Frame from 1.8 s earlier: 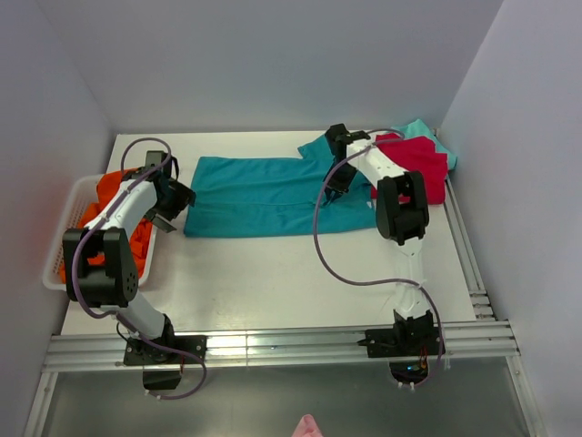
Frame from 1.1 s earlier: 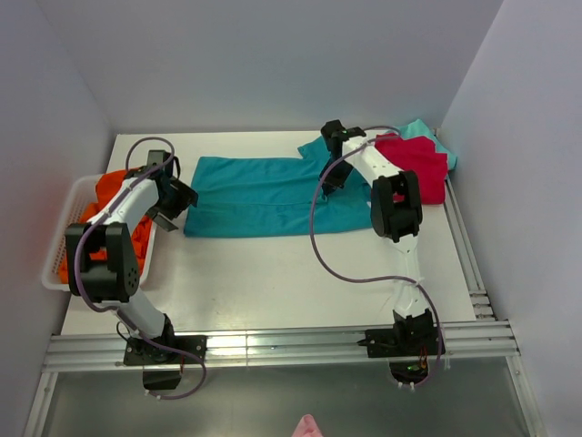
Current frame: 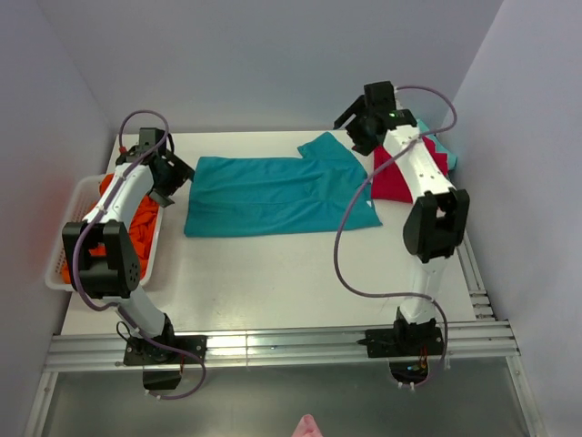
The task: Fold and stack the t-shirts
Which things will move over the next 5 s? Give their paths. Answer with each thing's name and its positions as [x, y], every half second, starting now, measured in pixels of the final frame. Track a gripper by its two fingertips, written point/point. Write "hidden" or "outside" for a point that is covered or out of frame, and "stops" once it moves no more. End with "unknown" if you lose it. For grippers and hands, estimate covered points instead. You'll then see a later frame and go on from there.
teal t-shirt: [283, 192] [283, 192] [283, 192] [283, 192] [283, 192] [283, 192] [285, 192] [289, 200] [291, 220] [292, 235] [294, 243]
robot's left gripper: [174, 201]/[191, 181] [173, 209]/[189, 190] [187, 247]/[205, 228] [186, 249]/[202, 229] [186, 236]/[200, 219] [187, 235]/[195, 226] [192, 232]/[192, 232] [192, 237]/[192, 237] [192, 255]/[192, 255] [186, 280]/[186, 280] [175, 293]/[190, 269]
robot's right gripper: [334, 129]/[351, 147] [363, 195]/[363, 195] [359, 229]/[376, 242] [357, 230]/[373, 243] [364, 217]/[376, 228] [373, 222]/[378, 227] [375, 221]/[375, 221] [381, 230]/[381, 230] [387, 253]/[387, 253] [392, 266]/[392, 266] [386, 265]/[405, 286]

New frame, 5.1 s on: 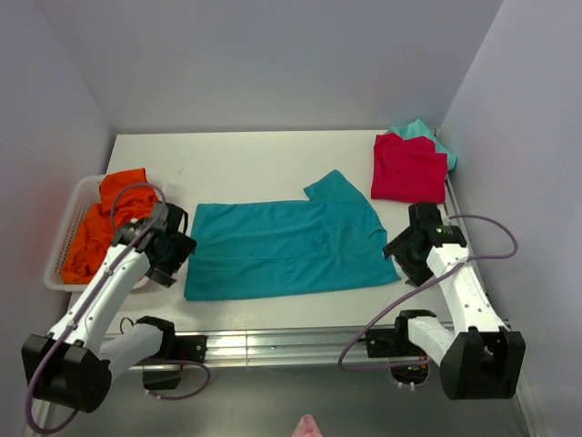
robot's left gripper: [175, 279]/[191, 255] [187, 190]/[200, 172] [197, 183]/[209, 168] [196, 190]/[208, 176] [198, 200]/[211, 187] [199, 208]/[212, 195] [197, 207]/[210, 194] [194, 203]/[206, 191] [195, 213]/[206, 203] [202, 210]/[202, 210] [202, 198]/[202, 198]
robot's right gripper: [388, 259]/[407, 280] [365, 135]/[382, 152] [340, 142]/[354, 156] [319, 164]/[334, 176] [330, 171]/[344, 182] [339, 176]/[340, 176] [339, 176]/[339, 176] [341, 182]/[341, 182] [343, 185]/[343, 185] [345, 185]/[345, 185] [351, 161]/[351, 161]

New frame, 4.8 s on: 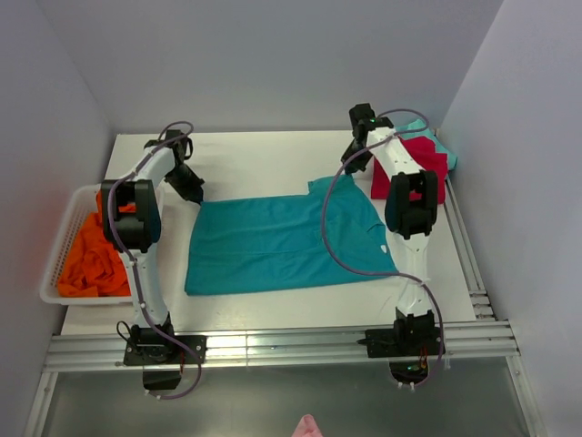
teal t-shirt: [294, 239] [296, 230] [295, 246] [294, 251] [294, 251] [294, 251] [292, 250] [290, 248] [288, 246] [280, 235] [269, 220]
robot's left gripper: [202, 204]/[202, 204] [203, 195]/[203, 195] [198, 223]/[198, 223] [182, 274]/[206, 252] [183, 257]/[205, 236] [192, 257]/[208, 243] [198, 256]/[210, 246] [203, 249]/[203, 249] [202, 233]/[203, 233] [200, 247]/[209, 241] [205, 261]/[211, 257]
robot's right gripper: [348, 173]/[348, 173] [357, 166]/[357, 166] [370, 204]/[370, 204] [367, 247]/[388, 261] [367, 233]/[387, 247] [366, 231]/[386, 244] [366, 229]/[386, 241] [370, 228]/[390, 240] [369, 230]/[385, 241] [368, 229]/[368, 229] [302, 146]/[303, 147]

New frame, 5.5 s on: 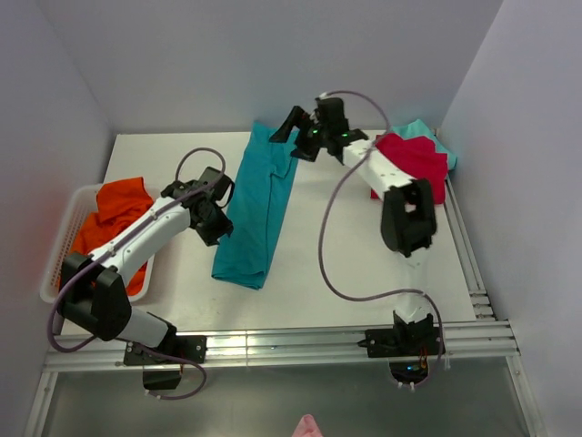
teal t-shirt: [259, 205] [259, 205] [259, 205] [259, 205] [259, 205] [268, 212] [268, 212] [268, 212] [268, 212] [270, 215] [274, 220]
robot's left gripper: [219, 242]/[228, 236] [220, 242]/[228, 235] [207, 253]/[218, 245] [200, 269]/[212, 261] [197, 267]/[209, 259] [208, 270]/[218, 264] [237, 282]/[248, 277] [237, 286]/[249, 282] [238, 286]/[247, 283] [246, 282]/[246, 282] [250, 284]/[250, 284]
robot's right gripper: [271, 140]/[290, 153] [307, 216]/[330, 228] [279, 249]/[303, 257] [254, 270]/[273, 273] [264, 276]/[264, 276] [288, 280]/[290, 280] [289, 274]/[309, 275] [291, 277]/[308, 278] [289, 280]/[302, 282] [289, 282]/[289, 282] [312, 285]/[312, 285]

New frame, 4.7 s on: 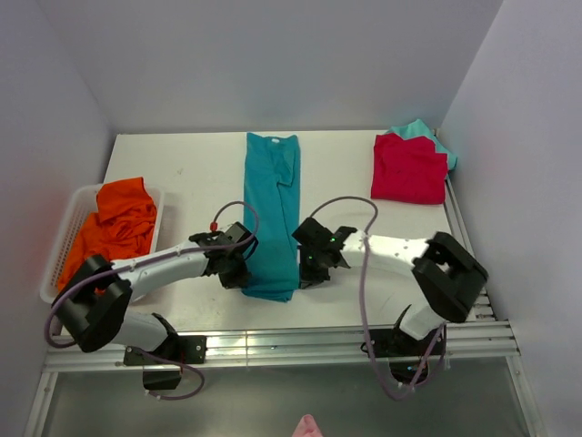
teal t-shirt: [272, 217] [276, 222] [272, 232] [270, 238] [273, 237] [274, 235] [275, 234] [275, 232] [276, 226] [276, 218] [277, 214]
robot's left gripper: [245, 285]/[245, 285] [253, 276]/[254, 276] [240, 303]/[240, 303] [241, 312]/[241, 312] [251, 313]/[251, 313] [252, 313]/[252, 313] [258, 307]/[258, 307] [257, 308]/[257, 308] [263, 305]/[263, 305] [267, 271]/[267, 271] [258, 238]/[258, 238]
robot's right gripper: [301, 286]/[301, 286] [315, 281]/[316, 281] [291, 274]/[308, 275] [292, 314]/[305, 314] [289, 323]/[301, 323] [288, 313]/[301, 314] [289, 320]/[303, 320] [293, 315]/[293, 315] [303, 310]/[303, 310] [305, 277]/[305, 277] [295, 237]/[295, 237]

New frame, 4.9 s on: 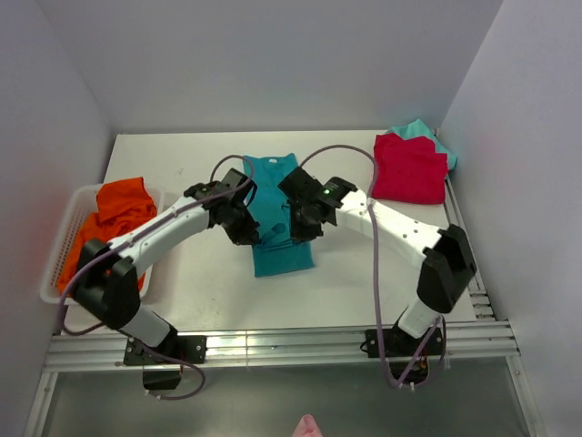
teal t-shirt: [277, 216] [276, 209] [276, 209] [276, 209] [276, 209] [276, 210] [276, 210] [277, 213] [279, 223] [280, 236] [276, 233]
robot's left gripper: [258, 242]/[258, 242] [238, 208]/[262, 191] [219, 227]/[243, 207] [235, 264]/[259, 245] [243, 267]/[264, 250] [248, 268]/[263, 256] [253, 265]/[258, 262] [253, 259]/[253, 259] [254, 266]/[254, 266] [254, 268]/[254, 268] [252, 231]/[252, 231]
robot's right gripper: [296, 241]/[296, 241] [282, 206]/[311, 207] [312, 222]/[341, 227] [300, 246]/[327, 254] [303, 249]/[314, 252] [302, 254]/[312, 257] [305, 260]/[305, 260] [308, 258]/[308, 258] [319, 258]/[319, 258] [327, 264]/[327, 264] [311, 224]/[311, 224]

